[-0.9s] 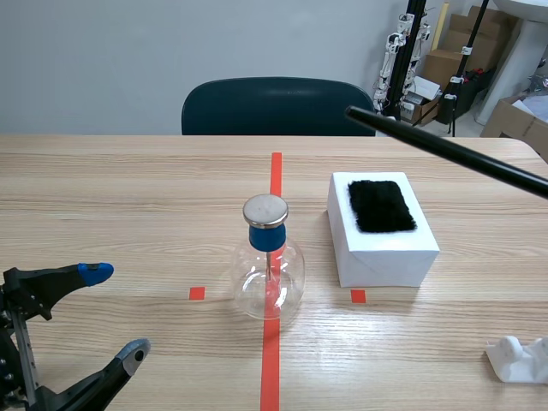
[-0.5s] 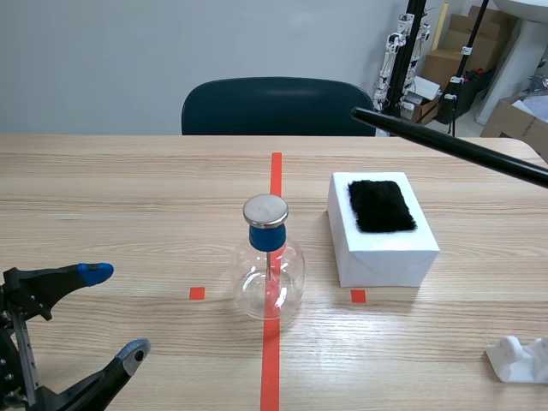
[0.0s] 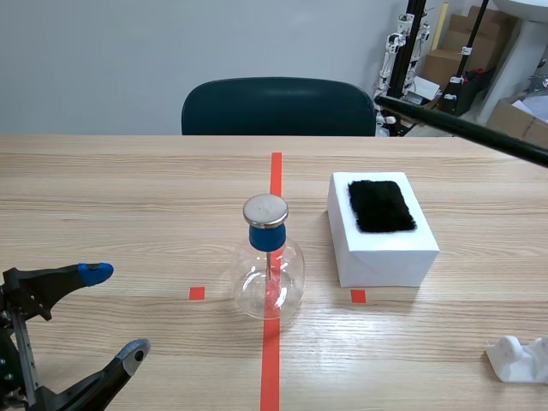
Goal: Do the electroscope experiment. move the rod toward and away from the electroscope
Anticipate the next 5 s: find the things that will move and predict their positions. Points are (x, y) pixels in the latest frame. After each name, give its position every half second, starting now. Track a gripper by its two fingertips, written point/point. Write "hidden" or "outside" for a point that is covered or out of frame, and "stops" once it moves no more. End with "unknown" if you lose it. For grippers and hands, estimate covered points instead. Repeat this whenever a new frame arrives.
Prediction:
black rod: (465, 130) (435, 99) (413, 116) (390, 133) (411, 132) (458, 118) (479, 137) (493, 158) (493, 158) (493, 158) (463, 217)
robot's right gripper: outside outside (494, 138)/(498, 128) (475, 151)/(476, 142) (521, 147)/(527, 136) outside outside outside outside outside outside

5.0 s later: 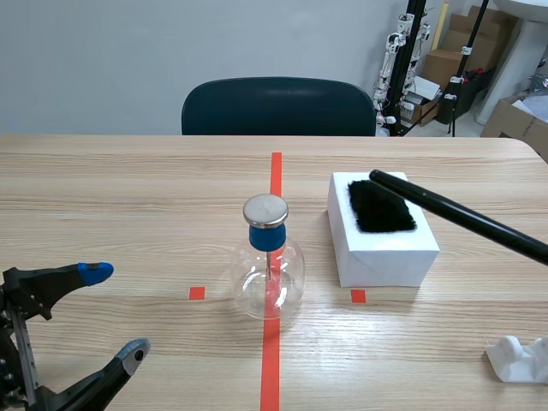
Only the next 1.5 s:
black rod: (463, 217) (443, 247) (439, 254) (438, 254)

